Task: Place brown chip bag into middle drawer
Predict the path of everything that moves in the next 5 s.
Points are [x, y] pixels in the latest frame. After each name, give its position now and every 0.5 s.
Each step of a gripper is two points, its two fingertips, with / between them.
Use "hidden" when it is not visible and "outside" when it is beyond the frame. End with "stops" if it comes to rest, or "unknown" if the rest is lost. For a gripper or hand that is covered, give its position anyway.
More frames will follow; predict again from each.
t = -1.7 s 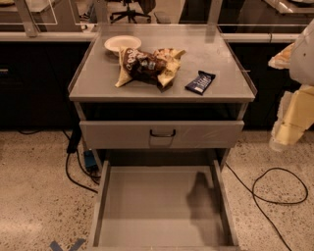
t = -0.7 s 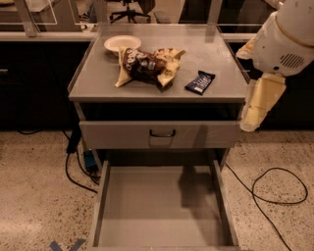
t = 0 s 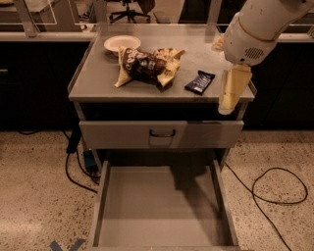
robot gripper with yellow fingers: [212, 48]/[224, 112] [191, 43]/[204, 102] [184, 41]/[197, 99] [175, 41]/[189, 96] [169, 42]/[184, 92] [166, 43]/[180, 89] [159, 42]/[173, 87] [150, 41]/[164, 86] [145, 43]/[159, 85] [145, 47]/[157, 82] [148, 55]/[154, 75]

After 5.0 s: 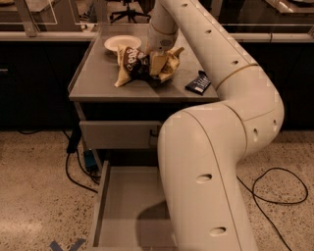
brown chip bag: [148, 65] [147, 64] [144, 63] [151, 62] [158, 65] [165, 69] [172, 73] [173, 80] [174, 102] [174, 119] [174, 125]
robot gripper with yellow fingers: [148, 55]/[154, 75] [149, 59]/[153, 70] [148, 58]/[151, 68] [154, 51]/[157, 60] [160, 51]/[163, 59] [167, 54]/[170, 63] [173, 57]/[177, 67] [175, 64]/[179, 74] [177, 87]/[180, 97] [178, 105]/[181, 114] [177, 112]/[180, 121]

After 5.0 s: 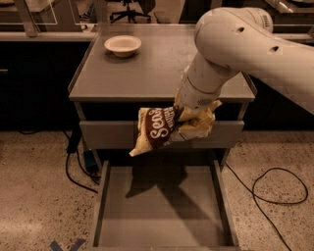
brown chip bag: [174, 125] [174, 140] [175, 154] [179, 157] [181, 162] [178, 173] [176, 177] [174, 182] [175, 197] [171, 198] [168, 199]
robot gripper with yellow fingers: [177, 112]/[180, 121] [178, 126]/[182, 135] [180, 140]/[183, 150] [184, 146]/[187, 154] [186, 151]/[189, 159] [184, 162]/[187, 170] [181, 166]/[185, 174] [180, 171]/[184, 179] [180, 187]/[184, 195] [177, 189]/[181, 197] [174, 192]/[178, 199]

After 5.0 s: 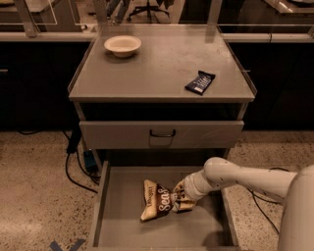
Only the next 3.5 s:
brown chip bag: [168, 199] [168, 199] [168, 201] [168, 205] stops
robot gripper with yellow fingers: [174, 192]/[178, 199] [174, 192]/[178, 199] [172, 188]/[178, 204] [171, 178]/[182, 215] [172, 172]/[185, 220] [174, 171]/[187, 221] [179, 169]/[192, 222] [185, 166]/[198, 222]

